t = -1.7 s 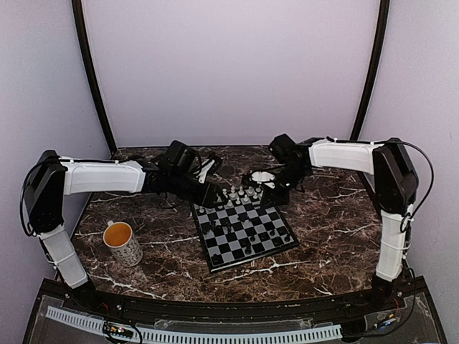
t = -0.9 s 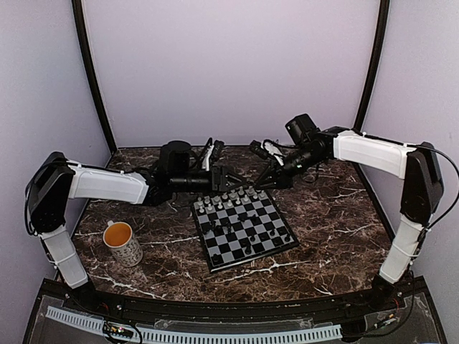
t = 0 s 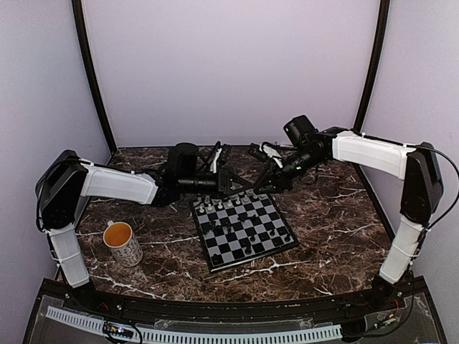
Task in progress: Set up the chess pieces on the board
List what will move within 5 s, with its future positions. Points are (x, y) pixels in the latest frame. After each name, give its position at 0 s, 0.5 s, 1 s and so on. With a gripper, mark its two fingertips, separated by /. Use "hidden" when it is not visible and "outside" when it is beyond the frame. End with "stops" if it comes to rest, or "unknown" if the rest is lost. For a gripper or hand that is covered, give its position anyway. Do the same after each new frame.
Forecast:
black chess piece: (252, 186) (247, 216) hidden hidden hidden (238, 252) stops
robot's left gripper: (249, 187)/(250, 186) (250, 197)/(252, 198) (236, 237)/(238, 239) (233, 245)/(234, 247) (239, 249)/(240, 251) (238, 249)/(239, 251) (237, 248)/(239, 251) (239, 240)/(245, 251) (219, 189)/(228, 198) (211, 184)/(221, 189) (208, 187)/(219, 191)
robot's right gripper: (255, 192)/(256, 186) (292, 180)/(295, 172) (295, 189)/(300, 180) (295, 190)/(300, 180) (295, 190)/(300, 181) (294, 191)/(300, 182) (294, 191)/(300, 182) (295, 191)/(300, 182) (294, 193)/(298, 184) (266, 207)/(267, 198) (259, 221)/(260, 209)

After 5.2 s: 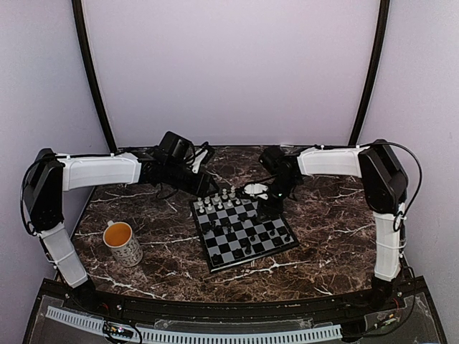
black pawn: (253, 217) (253, 217) (253, 216) (247, 191) (238, 180) (234, 183) (232, 184) (229, 180) (237, 209) (229, 234) (234, 240)
robot's left gripper: (208, 187)/(218, 190) (208, 187)/(218, 190) (208, 187)/(218, 190) (218, 185)/(225, 185) (226, 180)/(230, 180) (229, 184)/(231, 183) (229, 185)/(231, 184) (230, 184)/(231, 184) (238, 204)/(239, 205) (226, 237)/(227, 238) (233, 239)/(234, 241)
robot's right gripper: (259, 222)/(260, 210) (255, 222)/(256, 213) (256, 220)/(256, 216) (248, 193)/(249, 190) (240, 183)/(241, 180) (235, 185)/(235, 183) (233, 188)/(234, 186) (250, 193)/(251, 185) (288, 206)/(291, 198) stops

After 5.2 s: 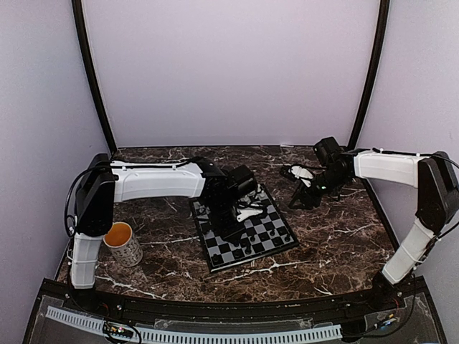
black pawn: hidden hidden hidden hidden (244, 219) (244, 219) (243, 219) (243, 217) (239, 207) (231, 189) (228, 187)
robot's left gripper: (236, 242)/(237, 244) (235, 242)/(236, 244) (232, 242)/(235, 247) (232, 233)/(238, 243) (202, 168)/(213, 174) (194, 175)/(204, 177) (195, 174)/(205, 176) (195, 174)/(205, 176) (208, 177)/(216, 177) (222, 183)/(225, 180) (226, 188)/(227, 185)
robot's right gripper: (290, 206)/(294, 198) (290, 206)/(294, 198) (290, 207)/(294, 198) (290, 207)/(294, 198) (263, 203)/(266, 194) (244, 219)/(247, 210) (242, 224)/(246, 216) (244, 221)/(245, 218) (239, 200)/(240, 197) (232, 190)/(233, 188) (230, 190)/(231, 187)

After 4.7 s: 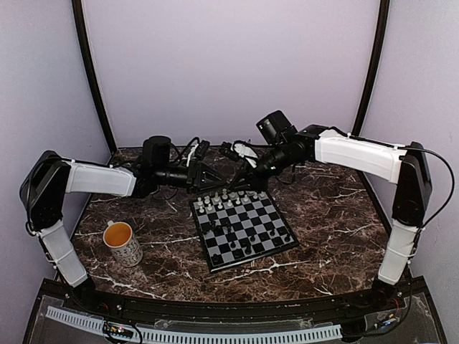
black pawn: (229, 187) (228, 187) (229, 193) (232, 207) (227, 225) hidden (220, 247) stops
robot's left gripper: (224, 185)/(226, 181) (227, 189)/(227, 187) (227, 189)/(227, 188) (233, 192)/(234, 192) (218, 227)/(219, 229) (216, 241)/(216, 243) (220, 244)/(220, 246) (222, 247)/(223, 249) (223, 246)/(224, 249) (221, 243)/(225, 251) (216, 202)/(223, 213)
robot's right gripper: (231, 189)/(232, 186) (230, 190)/(231, 187) (230, 192)/(231, 188) (264, 172)/(267, 164) (292, 196)/(296, 188) (291, 194)/(295, 186) (291, 195)/(295, 187) (290, 197)/(295, 188) (290, 197)/(295, 189) (291, 198)/(295, 190) (284, 191)/(288, 183)

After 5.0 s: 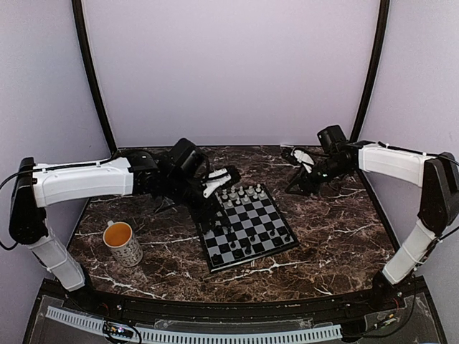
robot's left gripper: (218, 205)/(224, 217) (197, 200)/(204, 205) (195, 202)/(203, 206) stops
robot's right gripper: (286, 191)/(290, 183) (252, 212)/(253, 201) (232, 224)/(231, 213) (233, 232)/(229, 222) (231, 235)/(226, 225) (236, 231)/(232, 222) (244, 235)/(240, 225) (230, 233)/(229, 222) (226, 233)/(226, 223) (229, 241)/(229, 231) (227, 243)/(226, 232)

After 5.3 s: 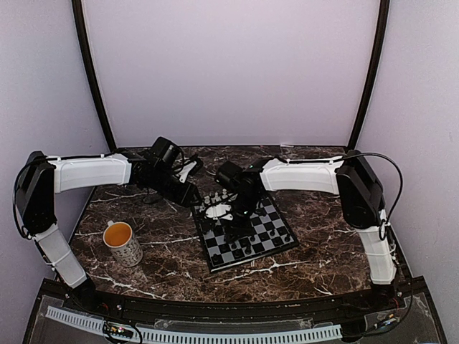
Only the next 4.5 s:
black pawn: hidden hidden (234, 227) (239, 225) (242, 225) (244, 225) (244, 226) (246, 222) (245, 207) (242, 196)
robot's left gripper: (193, 200)/(201, 203) (193, 200)/(201, 203) (194, 200)/(202, 203) (195, 201)/(202, 204) (195, 201)/(203, 204) (196, 202)/(203, 205) (196, 203)/(203, 205) (198, 203)/(205, 205) (205, 194)/(212, 194) (231, 197)/(236, 194)
robot's right gripper: (229, 243)/(227, 232) (224, 236)/(224, 229) (230, 227)/(232, 222) (234, 223)/(236, 217) (243, 223)/(244, 214) (245, 226)/(244, 215) (243, 231)/(241, 220) (244, 228)/(244, 222) (249, 206)/(250, 202) (244, 199)/(244, 195)

